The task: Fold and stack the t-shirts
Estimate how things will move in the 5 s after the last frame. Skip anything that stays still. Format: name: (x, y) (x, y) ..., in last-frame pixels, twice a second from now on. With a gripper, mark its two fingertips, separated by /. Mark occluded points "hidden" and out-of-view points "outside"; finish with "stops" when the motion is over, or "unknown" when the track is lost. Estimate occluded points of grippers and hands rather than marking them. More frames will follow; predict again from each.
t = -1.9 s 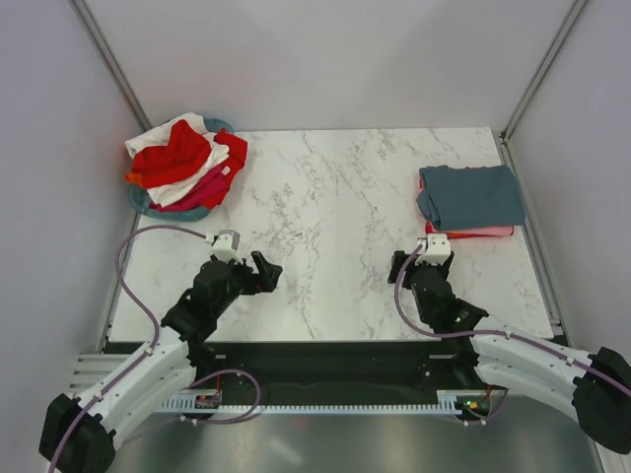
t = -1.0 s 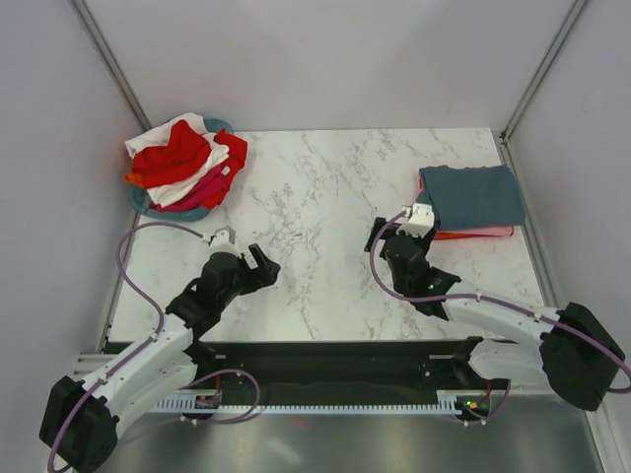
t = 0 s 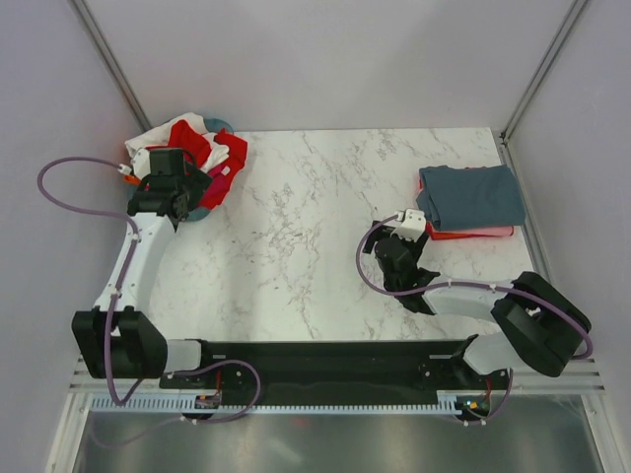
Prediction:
white t-shirt with black print: (187, 169) (187, 169) (187, 169) (187, 169) (188, 168) (178, 156) (174, 148) (254, 209) (293, 203) (309, 215) (308, 239)
red t-shirt: (170, 158) (170, 158) (170, 158) (170, 158) (168, 158) (150, 171) (126, 185) (120, 184) stops
robot's left gripper: (191, 203)/(206, 181) (191, 182)/(202, 162) (200, 172)/(207, 159) (203, 170)/(213, 151) (213, 156)/(213, 156) (191, 132)/(191, 132) (102, 55)/(102, 55) (251, 27)/(251, 27) (250, 49)/(250, 49) (227, 241)/(233, 233) (228, 244)/(255, 229)
robot's right gripper: (374, 231)/(404, 237) (373, 231)/(403, 236) (374, 231)/(404, 236) (375, 230)/(405, 236) (375, 230)/(405, 236) (375, 230)/(405, 236) (375, 230)/(404, 236) (375, 229)/(405, 236) (384, 226)/(413, 234) (386, 226)/(414, 235) (379, 230)/(398, 234)

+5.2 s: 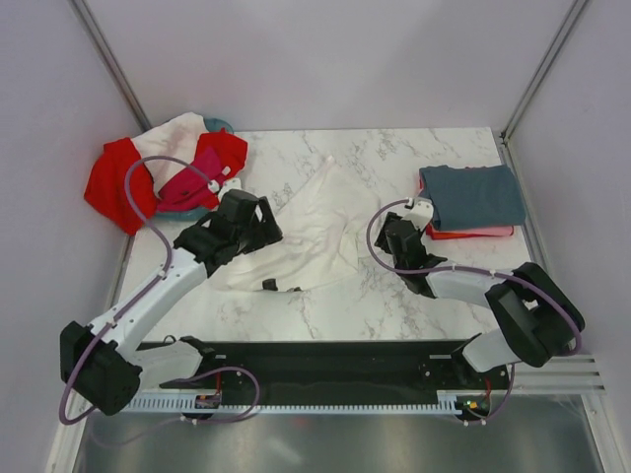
white t-shirt with black print: (308, 239) (308, 239) (308, 239) (307, 237) (302, 237) (297, 239) (297, 239) (297, 239) (297, 239) (295, 239) (290, 239)
robot's left gripper: (252, 242)/(279, 232) (268, 234)/(295, 230) (261, 255)/(277, 253) (232, 246)/(232, 246) (192, 268)/(197, 261) (226, 241)/(253, 228) (271, 212)/(294, 209) (281, 216)/(294, 216) (289, 221)/(289, 221) (274, 219)/(274, 219) (249, 213)/(249, 213)

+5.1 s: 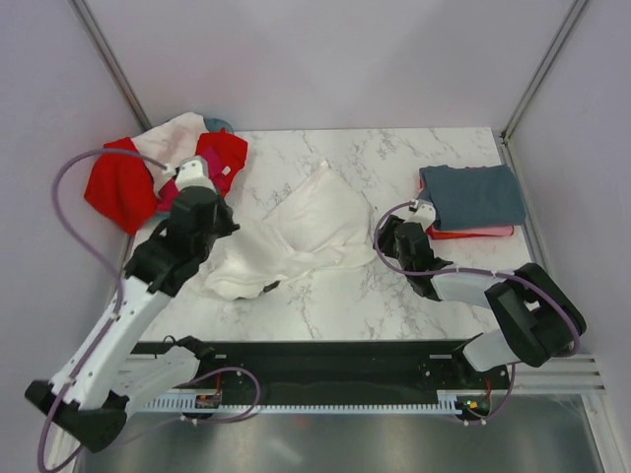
white t-shirt with black print: (289, 239) (263, 242) (253, 251) (256, 254) (270, 263) (279, 270) (278, 270) (278, 270) (280, 270) (285, 271) (285, 271)
robot's left gripper: (229, 209)/(229, 209) (122, 231)/(122, 231) (125, 243)/(125, 243) (134, 247)/(134, 247) (143, 252)/(143, 252) (157, 245)/(157, 245) (173, 241)/(173, 241) (192, 240)/(192, 240) stops
robot's right gripper: (376, 233)/(392, 237) (372, 234)/(388, 239) (351, 240)/(361, 241) (335, 235)/(347, 236) (352, 236)/(352, 236) (345, 196)/(366, 198) (374, 261)/(394, 262) (362, 265)/(378, 266) (372, 267)/(372, 267) (366, 258)/(384, 259) (380, 285)/(391, 286)

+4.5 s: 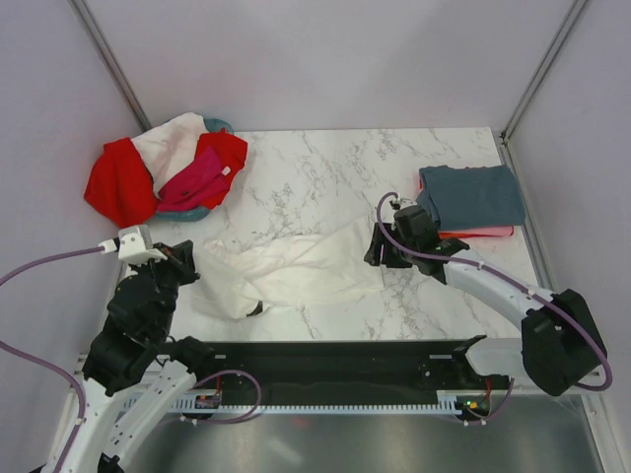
white t-shirt with black print: (285, 271) (285, 271) (285, 271) (285, 271) (285, 271) (285, 271) (285, 271) (277, 270) (275, 233) (266, 185) (281, 262)
robot's left gripper: (190, 240)/(190, 240) (189, 240)/(189, 240) (190, 241)/(190, 241) (190, 241)/(190, 241) (190, 241)/(190, 241) (189, 241)/(189, 241) (188, 241)/(188, 241) (190, 240)/(190, 240) (217, 173)/(217, 173) outside (106, 83)/(106, 83)
robot's right gripper: (366, 258)/(384, 259) (381, 287)/(391, 288) (382, 288)/(393, 289) (376, 280)/(386, 280) (377, 285)/(388, 286) (375, 284)/(385, 284) (379, 287)/(383, 287) (379, 276)/(379, 276) (369, 172)/(369, 172) (492, 146)/(492, 146) (492, 148)/(492, 148)

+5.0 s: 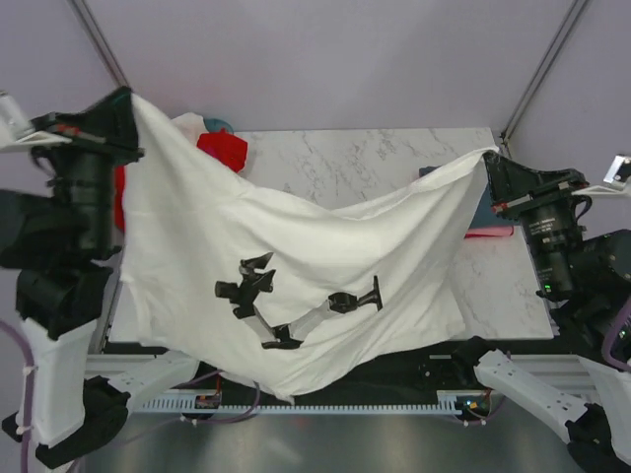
white t-shirt with black print: (286, 268) (325, 227) (320, 81) (328, 143) (326, 196) (328, 209) (329, 213) (329, 207) (326, 201) (327, 198) (327, 195)
robot's left gripper: (126, 83)/(126, 83) (250, 41)/(250, 41) outside (258, 123)/(258, 123) (240, 220)/(240, 220) (225, 255)/(225, 255) (223, 250)/(223, 250) (220, 211)/(220, 211) (223, 179)/(223, 179) (227, 161)/(227, 161) (233, 149)/(233, 149)
robot's right gripper: (487, 149)/(487, 149) (408, 119)/(408, 119) (449, 33)/(449, 33) (402, 160)/(402, 160) (412, 234)/(412, 234) (427, 263)/(427, 263) (427, 272)/(427, 272) (424, 237)/(424, 237) (423, 218)/(423, 218) stops

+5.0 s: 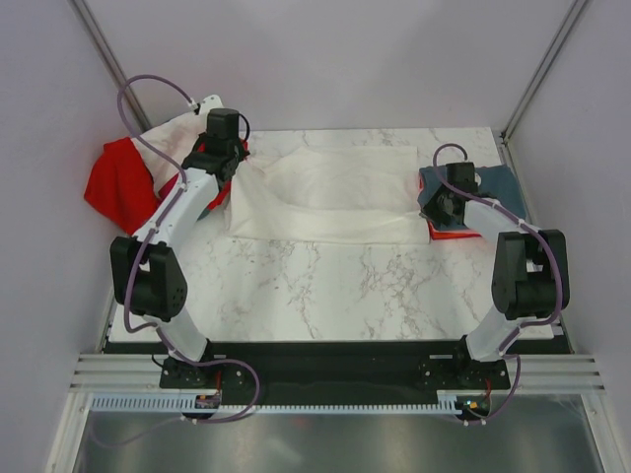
robot's left gripper: (233, 149)/(233, 149) (232, 149)/(232, 149) (229, 152)/(229, 152) (225, 150)/(225, 150) (223, 151)/(246, 142) (242, 175)/(272, 168) (240, 212)/(265, 200) (243, 219)/(263, 205) (243, 226)/(263, 211) (232, 234)/(249, 217) (228, 237)/(245, 219)
robot's right gripper: (423, 214)/(423, 214) (422, 214)/(422, 214) (421, 212)/(421, 212) (423, 210)/(423, 210) (415, 203)/(425, 212) (398, 205)/(414, 214) (413, 239)/(425, 249) (418, 243)/(427, 254) (417, 249)/(425, 260) (411, 235)/(418, 245) (413, 238)/(413, 238)

